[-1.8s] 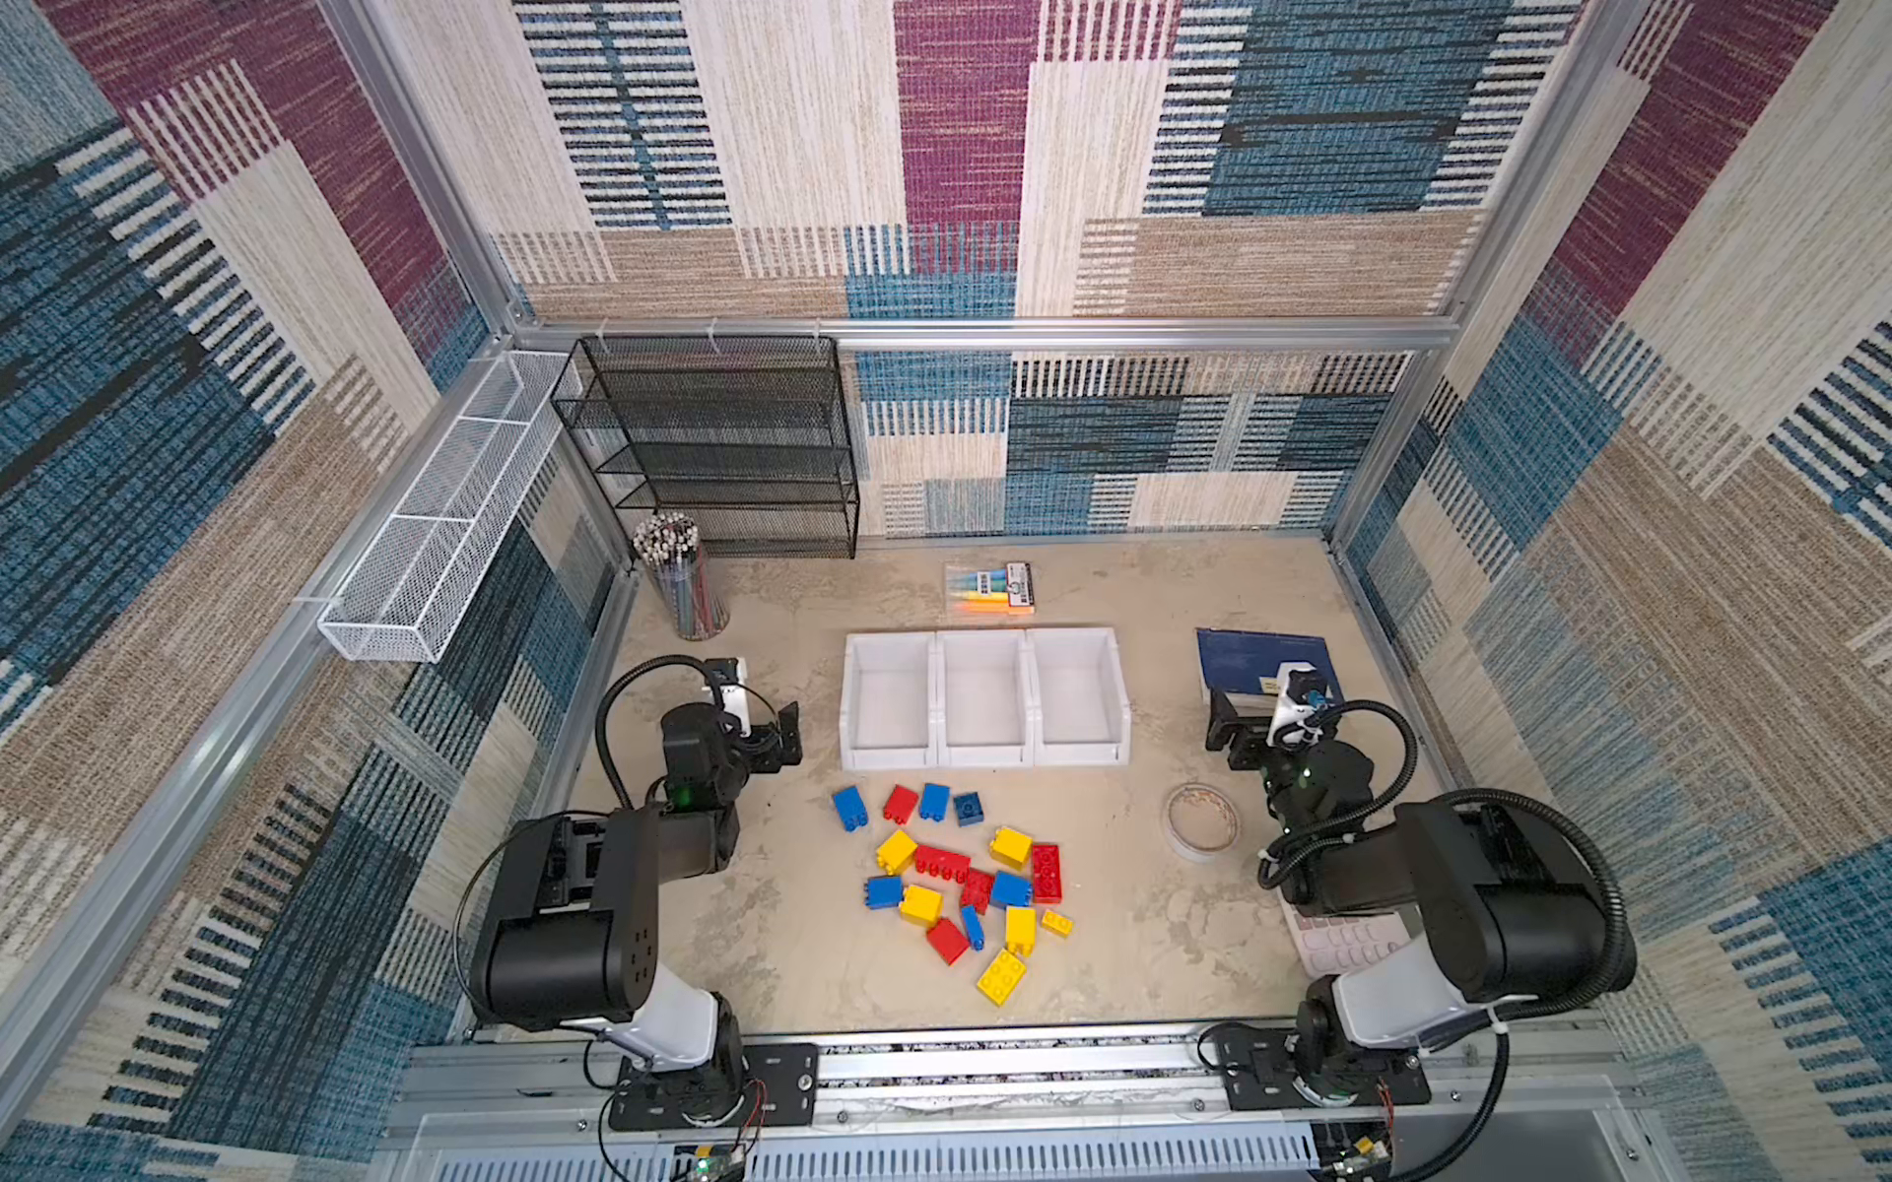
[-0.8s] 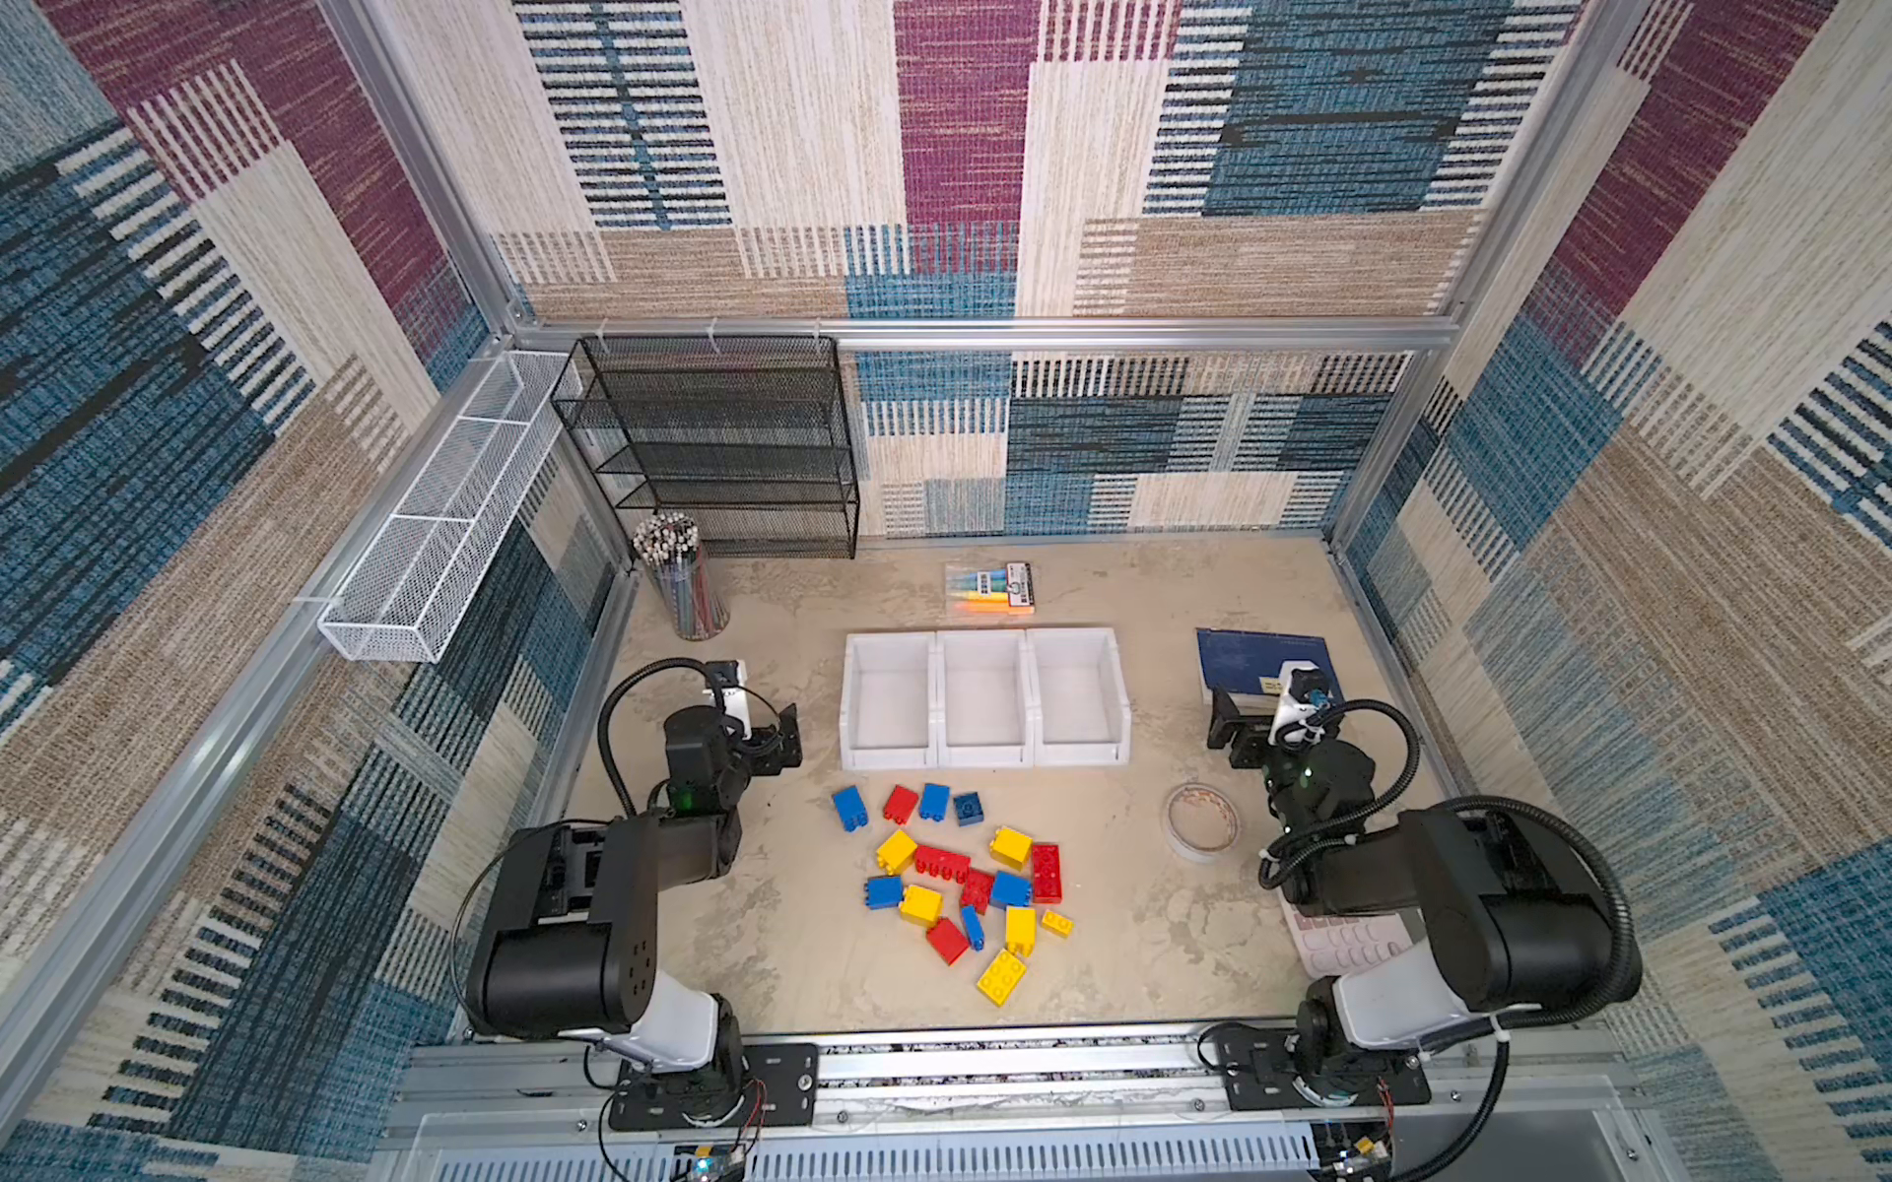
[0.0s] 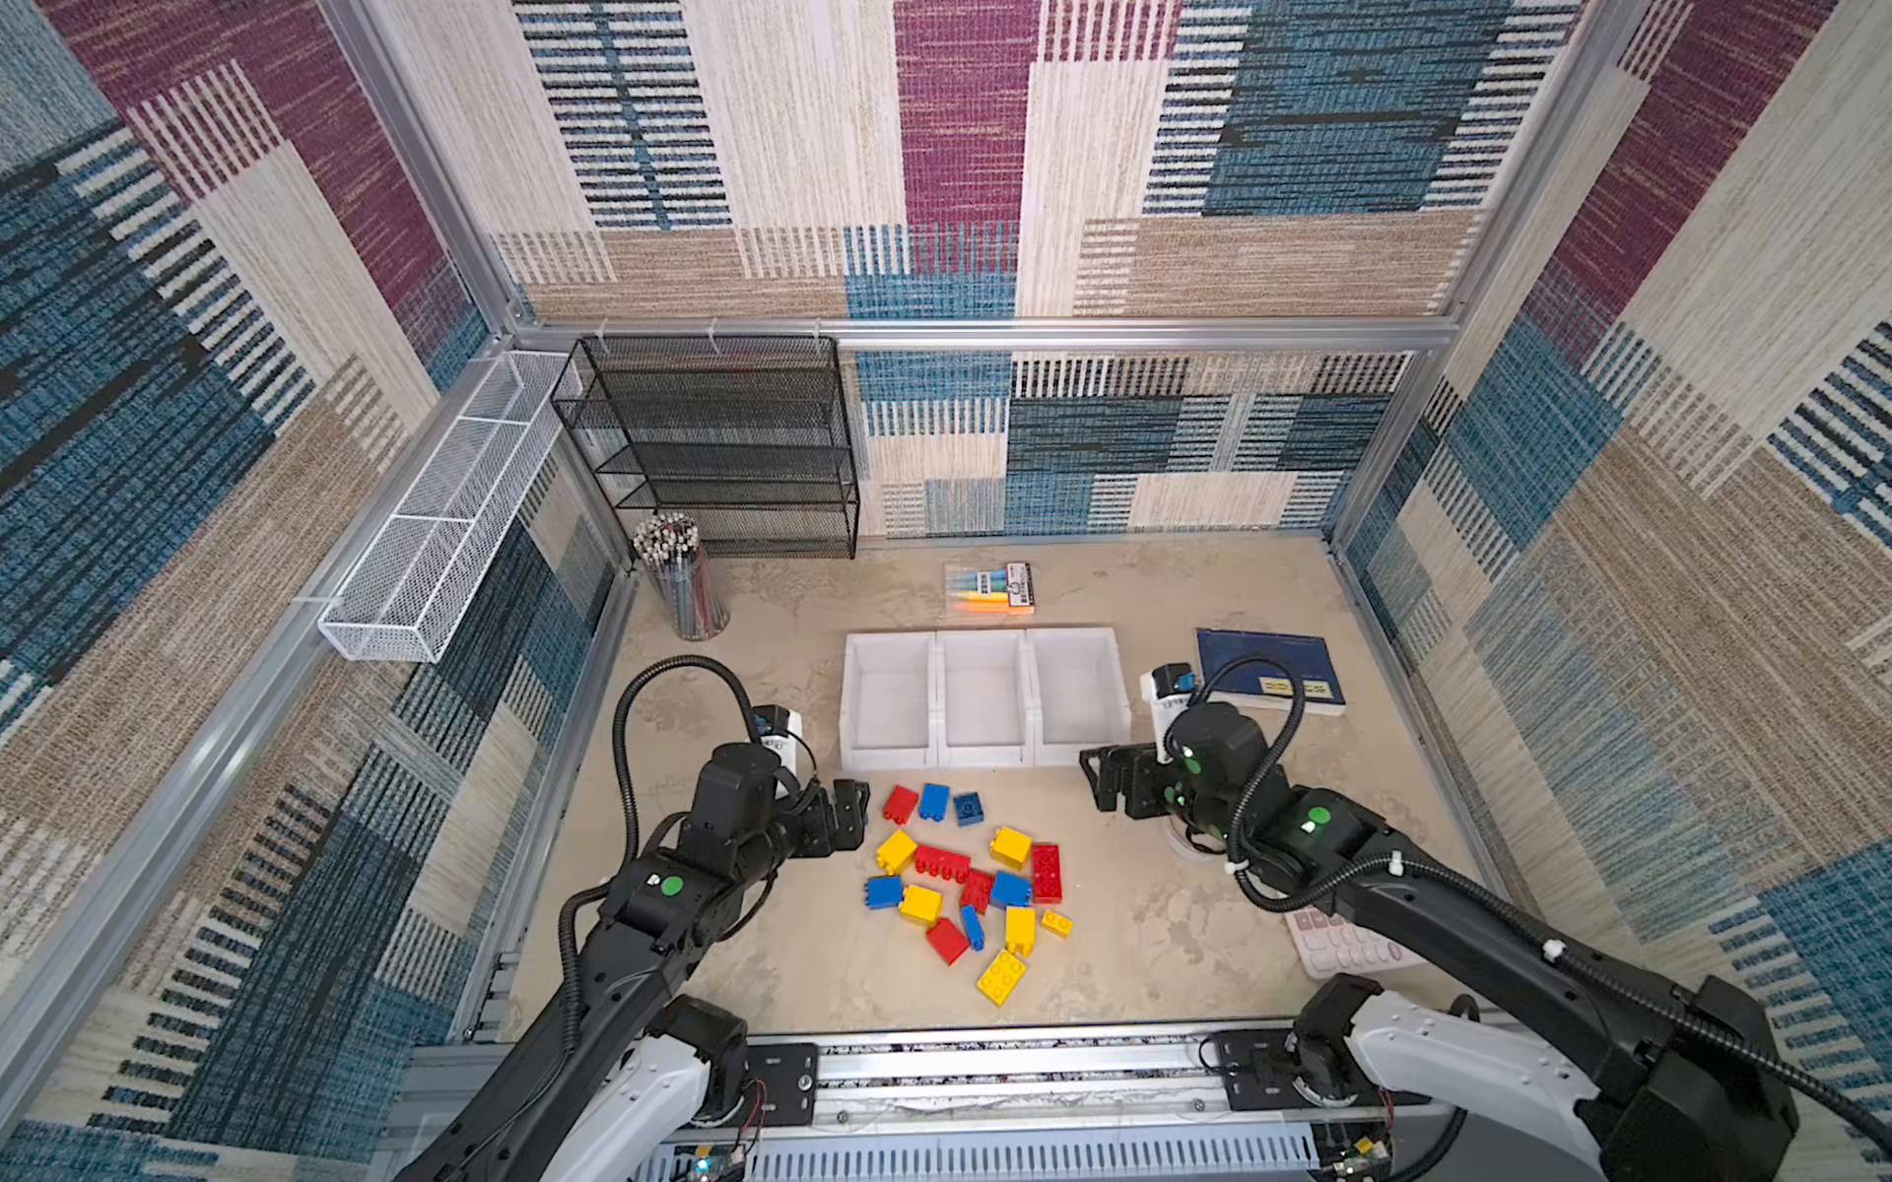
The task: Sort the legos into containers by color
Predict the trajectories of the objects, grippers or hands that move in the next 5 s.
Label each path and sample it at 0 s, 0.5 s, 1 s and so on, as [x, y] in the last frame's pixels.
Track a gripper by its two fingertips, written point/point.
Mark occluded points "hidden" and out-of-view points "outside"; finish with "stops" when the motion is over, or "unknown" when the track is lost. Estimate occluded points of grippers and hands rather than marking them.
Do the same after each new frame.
wide red lego brick: [1046, 872] hidden hidden hidden hidden hidden hidden [1068, 714] stops
robot's left gripper: [791, 795]/[865, 790] [789, 835]/[862, 823] [789, 841]/[862, 828] [794, 842]/[865, 830] [794, 845]/[865, 832] [794, 848]/[865, 835] [799, 851]/[868, 838] [801, 851]/[869, 838] [828, 838]/[896, 835] [910, 838]/[975, 857] [964, 836]/[1027, 864]
robot's right gripper: [1080, 760]/[1146, 753] [1027, 868]/[1086, 858] [1032, 873]/[1073, 868] [1031, 873]/[1062, 870] [1041, 868]/[1065, 866] [1083, 730]/[1107, 730] [1060, 685]/[1082, 684] [1049, 679]/[1091, 675] [1103, 710]/[1151, 708] [1133, 753]/[1181, 757] [1134, 764]/[1183, 769]

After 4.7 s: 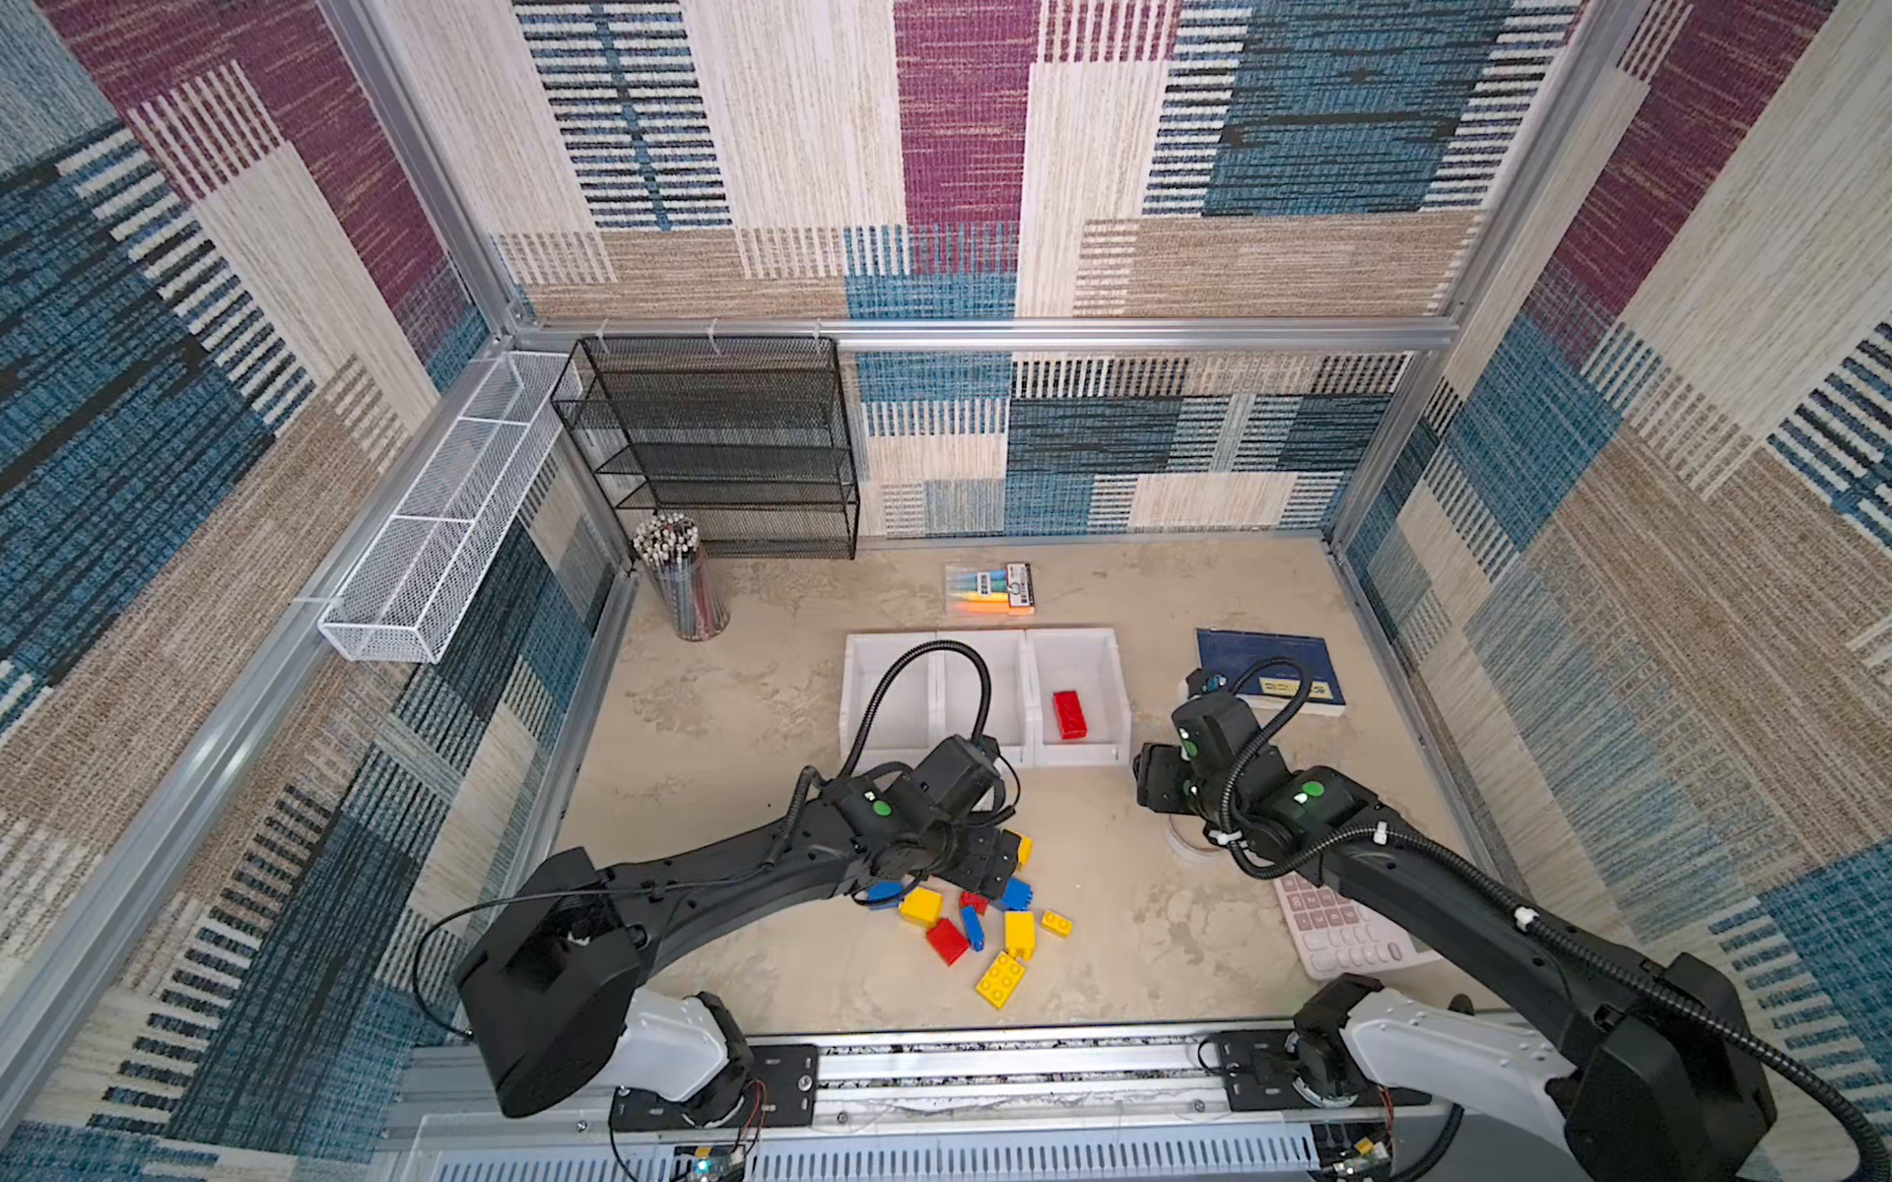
yellow lego brick: [1011, 845] hidden hidden hidden hidden hidden [999, 697] stops
robot's left gripper: [950, 837]/[1014, 863] [977, 836]/[1038, 865] [994, 837]/[1042, 862] [1007, 836]/[1037, 852] [999, 695]/[1029, 707] [974, 685]/[1022, 703] [944, 699]/[998, 718] [857, 791]/[919, 802] [836, 847]/[895, 851] [858, 855]/[911, 860] [900, 853]/[951, 865]
robot's right gripper: [1135, 763]/[1183, 768] [1133, 770]/[1181, 776] [1134, 774]/[1182, 780] [1137, 773]/[1184, 780] [1143, 771]/[1189, 779] [1149, 773]/[1196, 781] [1146, 776]/[1193, 785] [1121, 771]/[1167, 776] [1074, 782]/[1119, 781] [1059, 789]/[1103, 785] [1059, 791]/[1103, 787]

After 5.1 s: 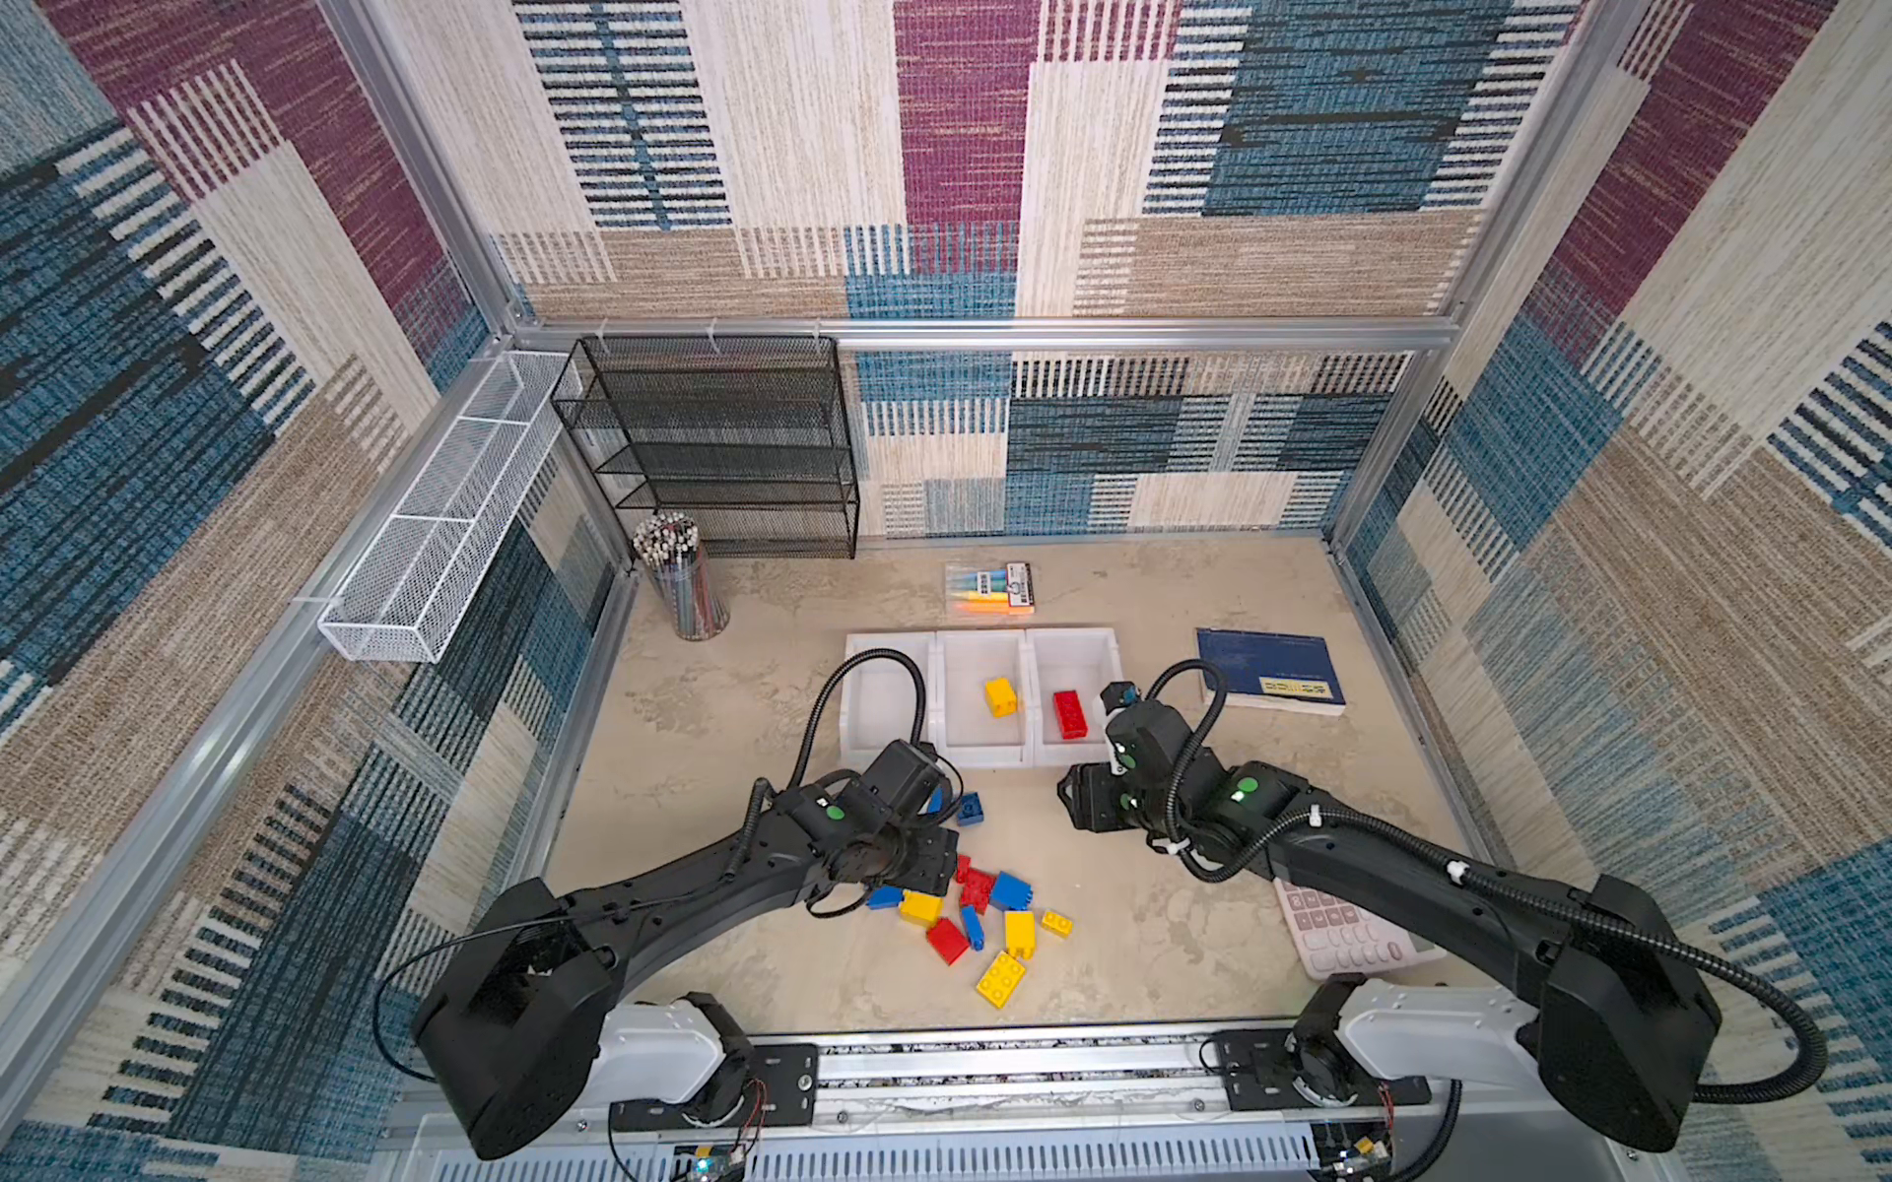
thin blue lego brick: [973, 928] [973, 928] [973, 928] hidden hidden hidden hidden [887, 724] stops
robot's left gripper: [902, 853]/[954, 865] [881, 870]/[934, 881] [910, 890]/[959, 905] [956, 911]/[997, 925] [972, 922]/[988, 928] [956, 803]/[968, 806] [889, 690]/[900, 690] [874, 685]/[911, 685] [831, 788]/[872, 783] [818, 830]/[858, 820] [817, 837]/[856, 826]
robot's right gripper: [1059, 790]/[1103, 787] [1062, 791]/[1107, 788] [1065, 794]/[1110, 791] [1072, 797]/[1118, 796] [1076, 803]/[1122, 803] [1077, 794]/[1122, 793] [1075, 789]/[1121, 788] [1075, 788]/[1122, 787] [1047, 811]/[1092, 803] [987, 875]/[1030, 856] [987, 894]/[1024, 872]

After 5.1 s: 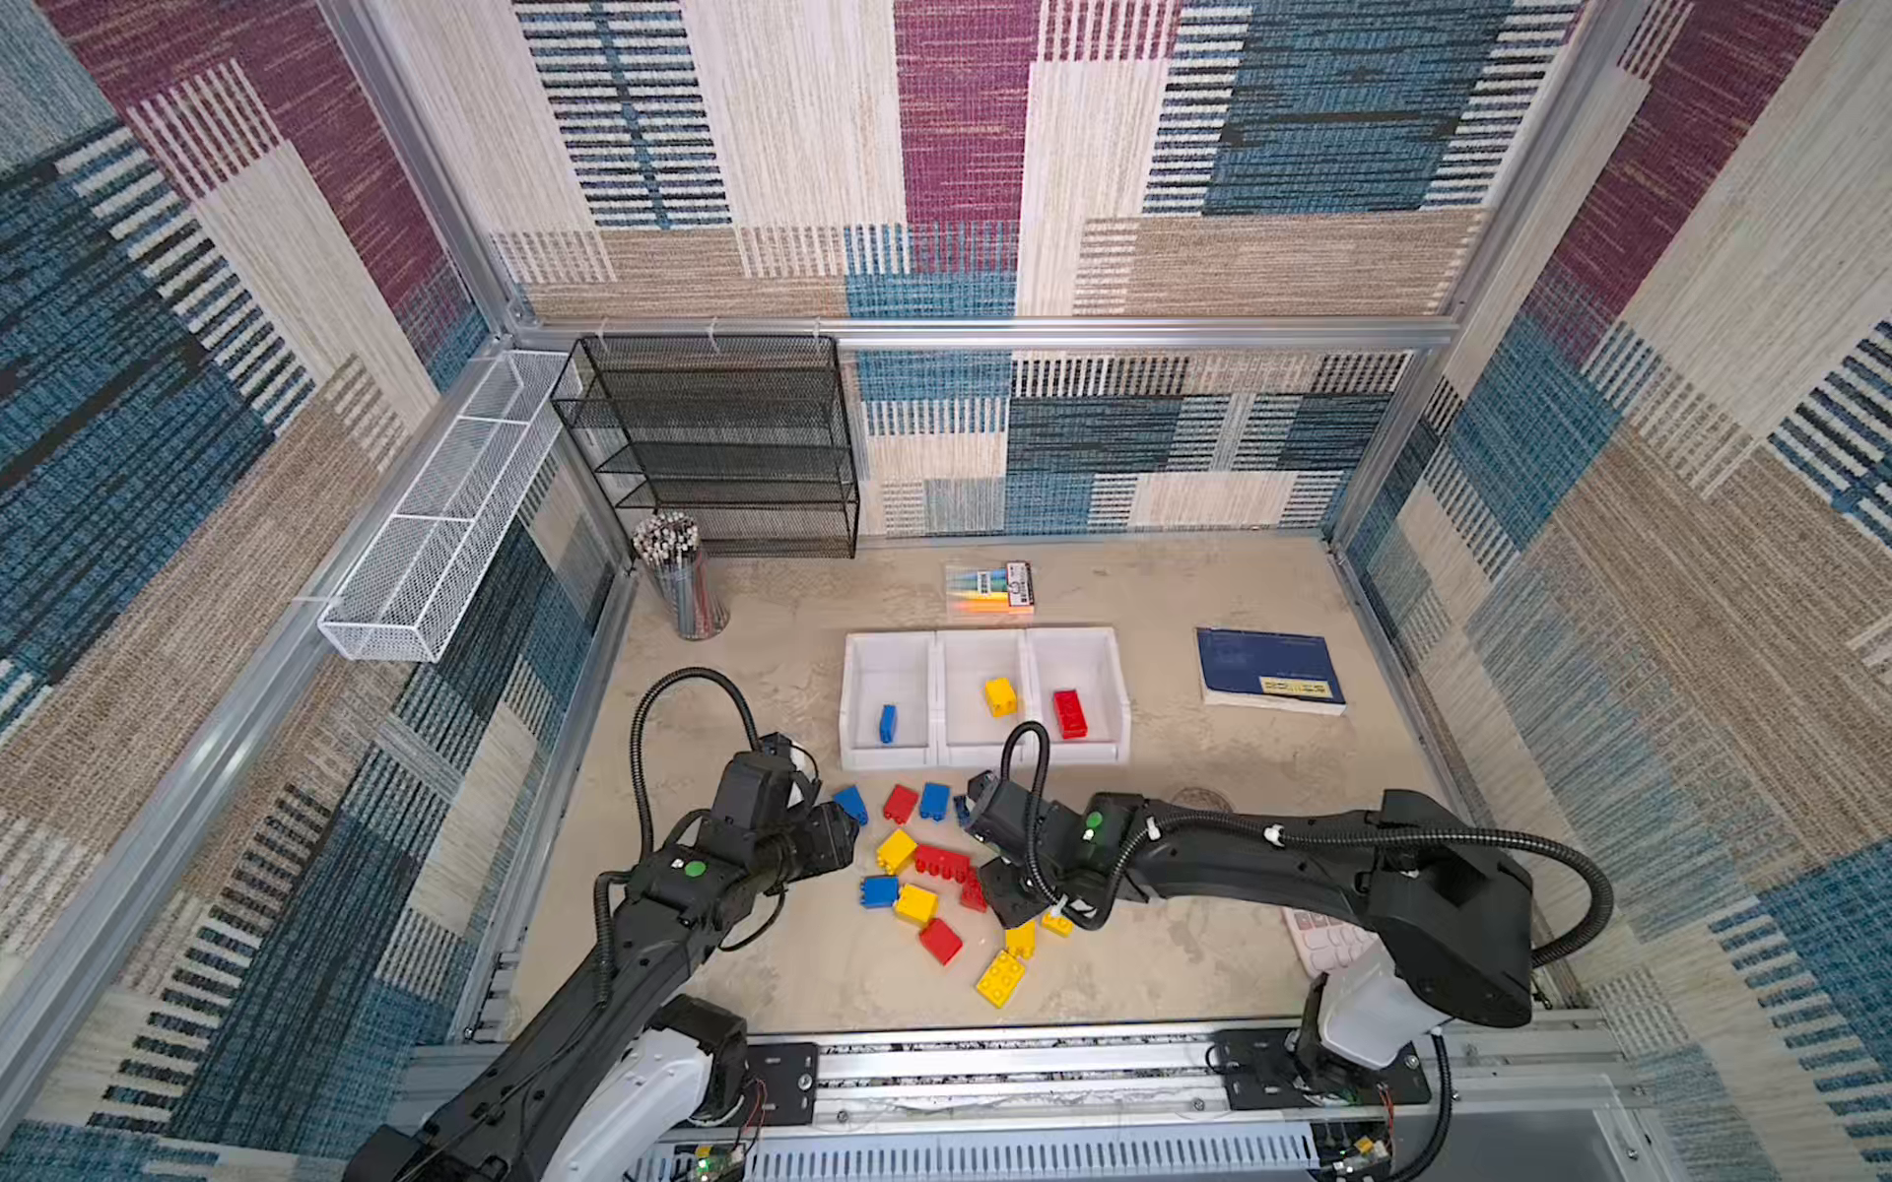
yellow lego brick: [896, 851] [896, 851] [890, 851] [890, 851] [890, 851] [890, 851] [890, 851] hidden hidden [925, 786] hidden
robot's left gripper: [817, 837]/[856, 826] [816, 838]/[856, 826] [815, 845]/[855, 832] [811, 856]/[850, 843] [818, 863]/[858, 849] [842, 856]/[881, 848] [864, 862]/[902, 861] [867, 859]/[900, 862] [873, 855]/[897, 859] [911, 796]/[935, 800] [975, 705]/[997, 711]
robot's right gripper: [988, 898]/[1024, 876] [1002, 894]/[1024, 881] [925, 735]/[948, 723] [884, 710]/[923, 690] [904, 714]/[948, 693] [966, 762]/[1011, 748] [982, 764]/[1029, 753] [993, 765]/[1040, 755] [999, 768]/[1045, 760] [1019, 761]/[1065, 754] [1063, 764]/[1110, 761]

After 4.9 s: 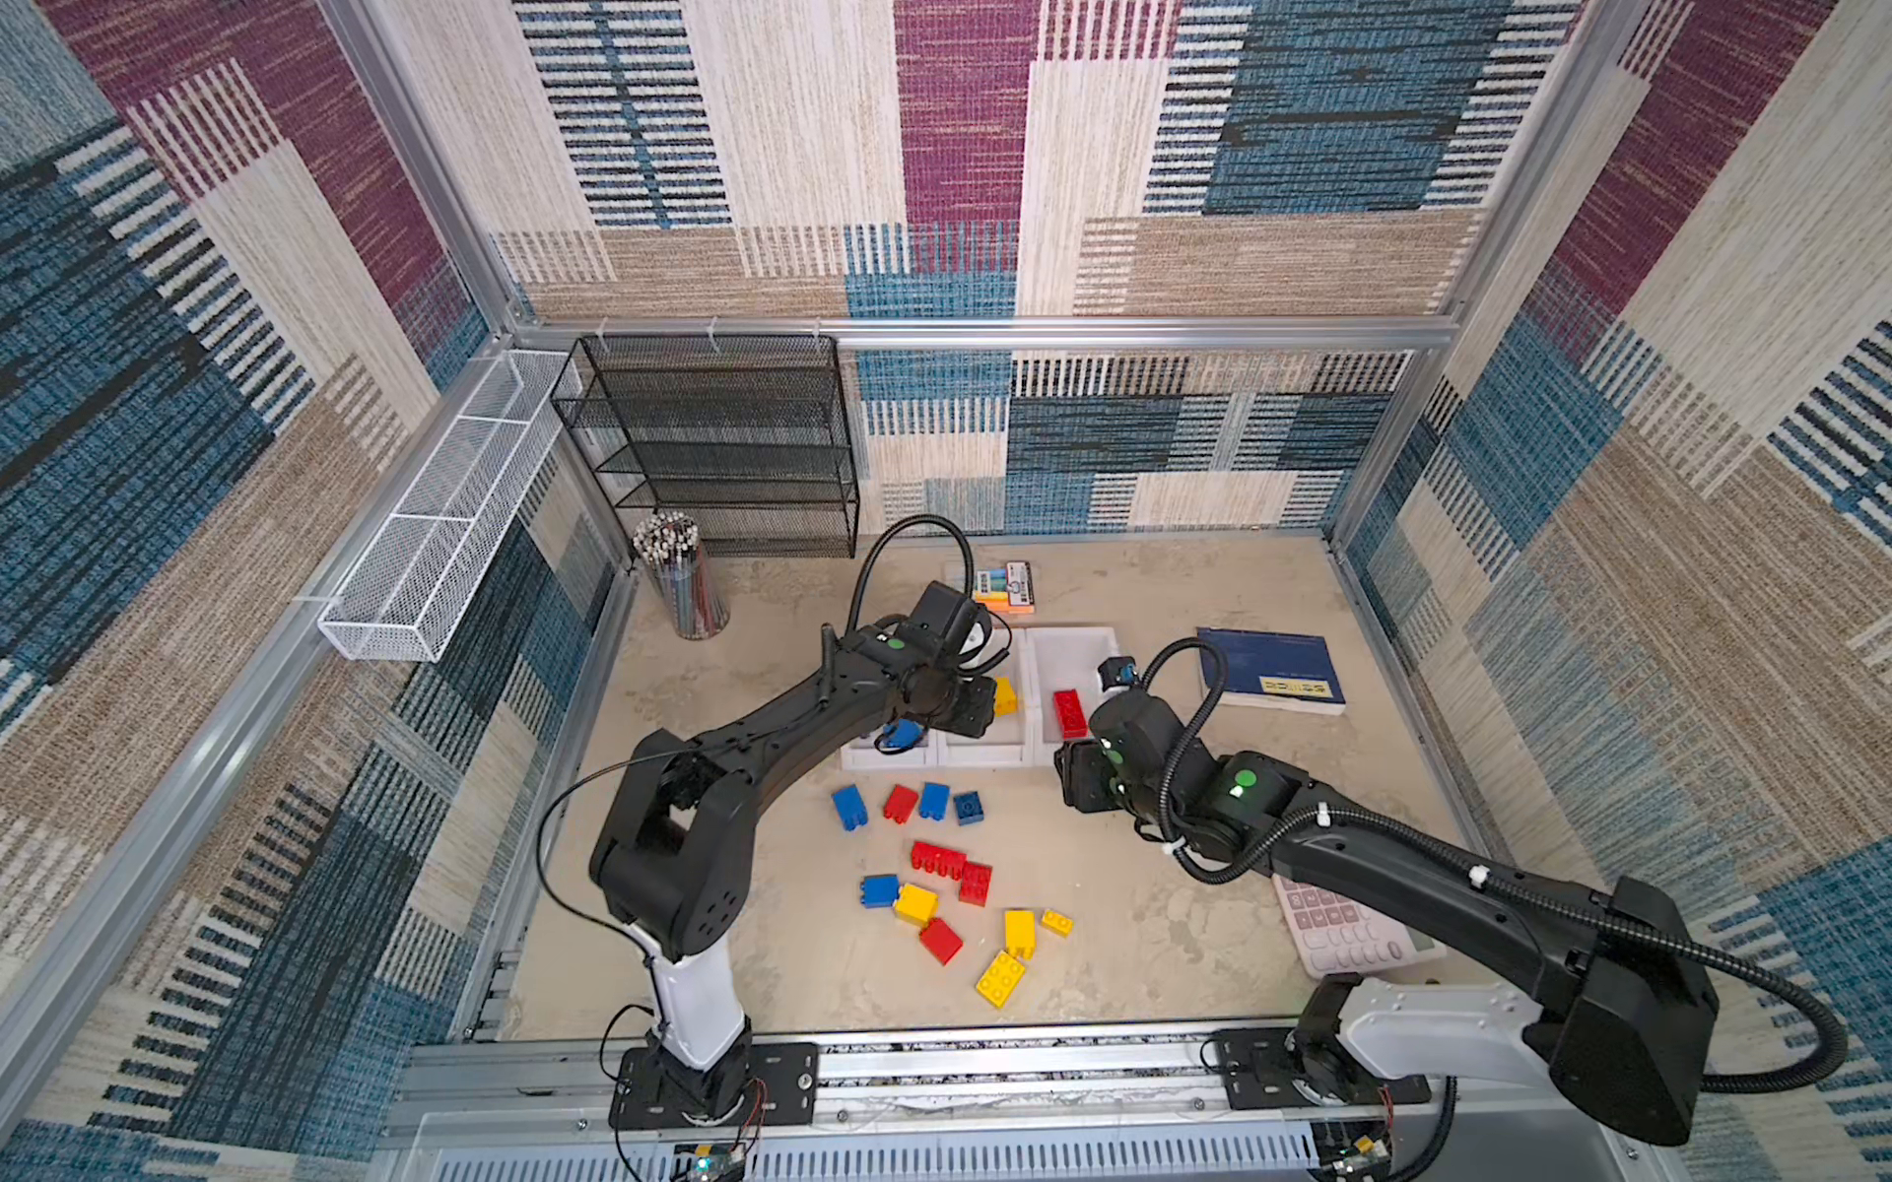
long red lego brick: [937, 860] [937, 860] [937, 860] hidden [943, 854] [943, 854] [973, 745] hidden [1097, 718] stops
robot's left gripper: [969, 713]/[991, 718] [962, 704]/[998, 714] [879, 777]/[923, 785] [816, 839]/[865, 835] [812, 852]/[861, 844] [812, 861]/[860, 852] [815, 858]/[862, 849] [823, 856]/[870, 847] [826, 858]/[873, 848] [842, 858]/[889, 852] [881, 879]/[928, 886]
robot's right gripper: [1056, 760]/[1103, 756] [1067, 766]/[1121, 763] [987, 829]/[1036, 806] [926, 870]/[963, 834] [931, 864]/[949, 847] [933, 854]/[947, 842] [961, 749]/[977, 741] [1078, 688]/[1100, 687] [1076, 683]/[1112, 682] [1081, 692]/[1117, 691] [1100, 709]/[1137, 710]

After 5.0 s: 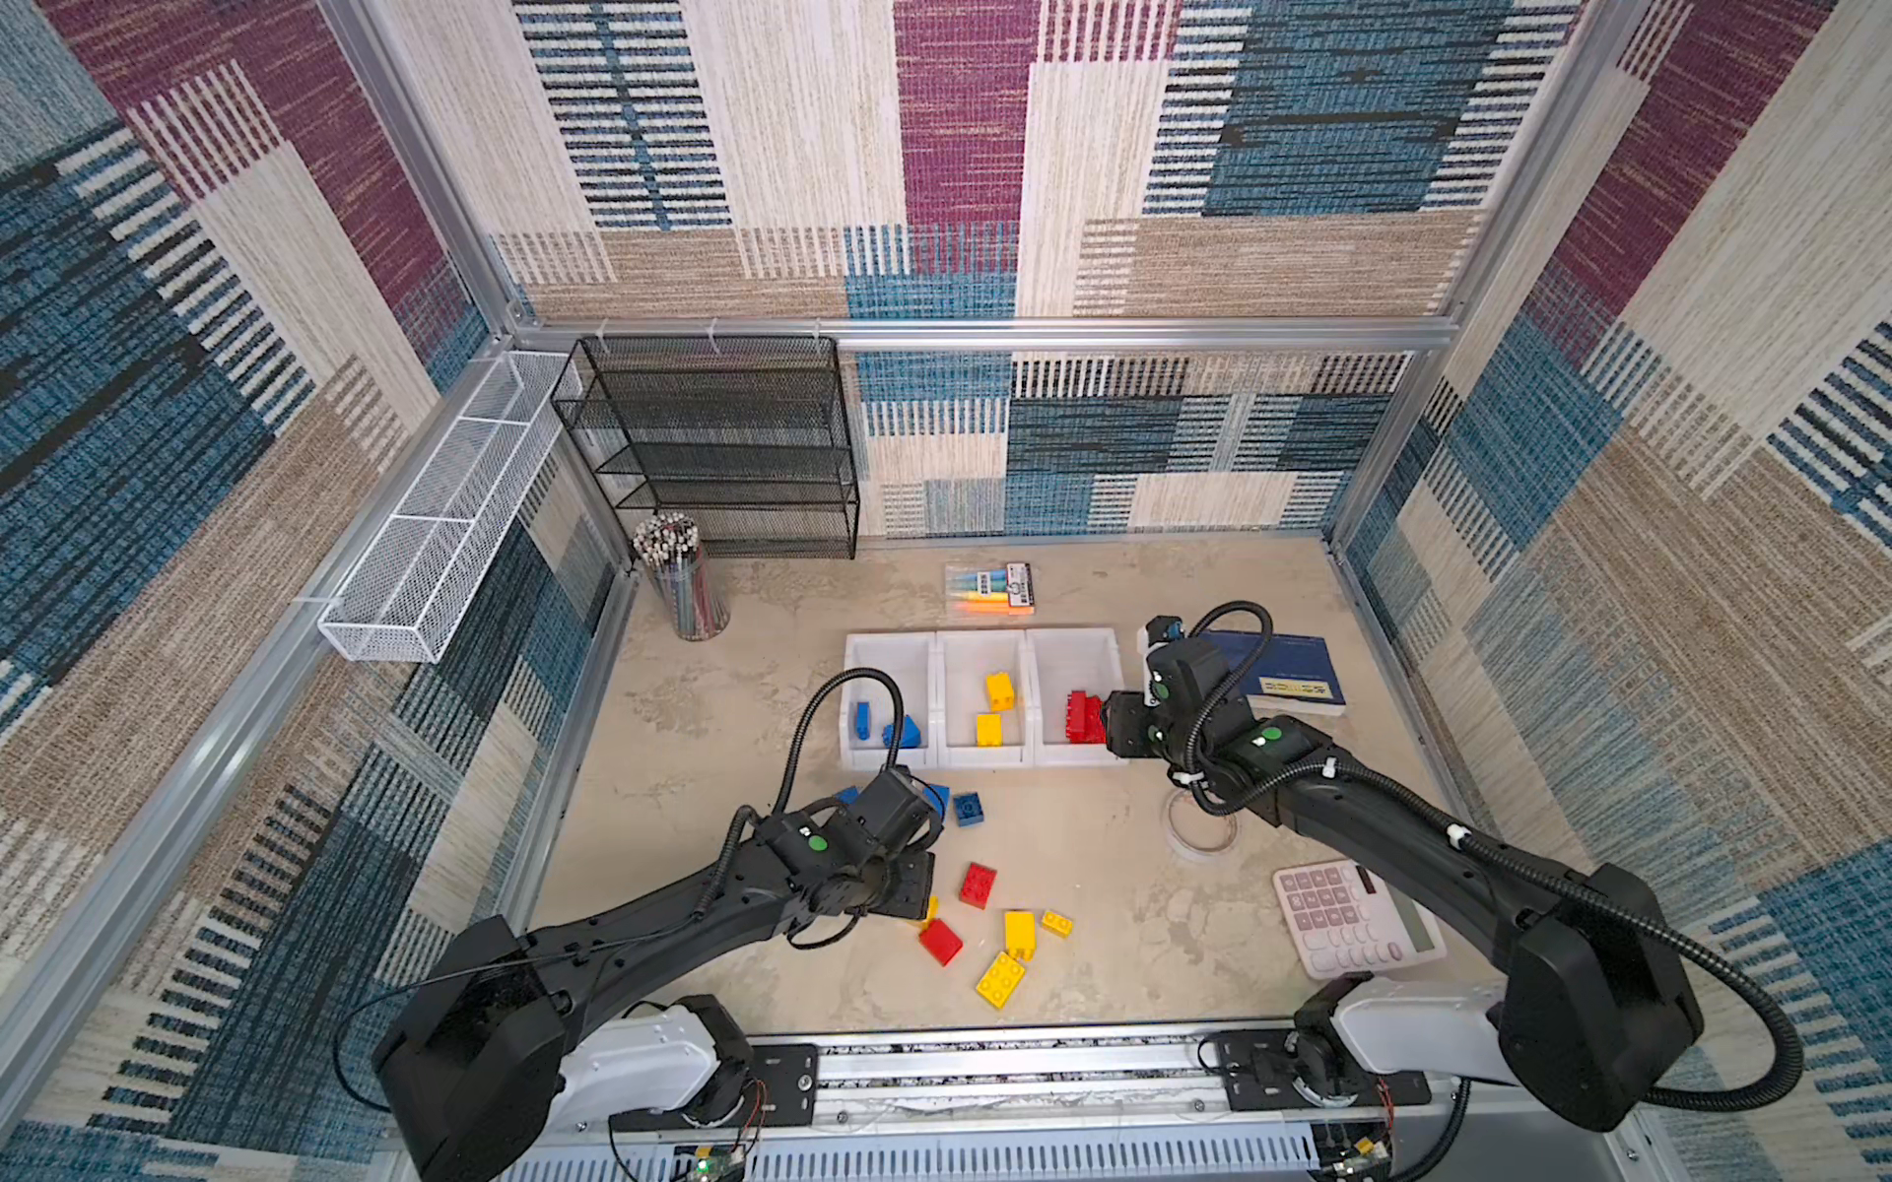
yellow lego brick: [916, 904] hidden hidden hidden hidden [964, 691] hidden [964, 691] stops
robot's left gripper: [882, 879]/[929, 886] [900, 887]/[942, 899] [909, 889]/[942, 899] [932, 800]/[965, 810] [956, 671]/[986, 681] [955, 662]/[993, 676] [931, 675]/[971, 688] [901, 686]/[943, 695] [827, 764]/[879, 763] [820, 820]/[871, 809] [835, 807]/[871, 799]
robot's right gripper: [1101, 710]/[1138, 711] [1109, 718]/[1146, 721] [1111, 722]/[1148, 725] [1113, 720]/[1150, 723] [1122, 725]/[1159, 729] [1128, 733]/[1169, 738] [1124, 739]/[1164, 744] [1120, 743]/[1159, 748] [1112, 750]/[1151, 754] stops

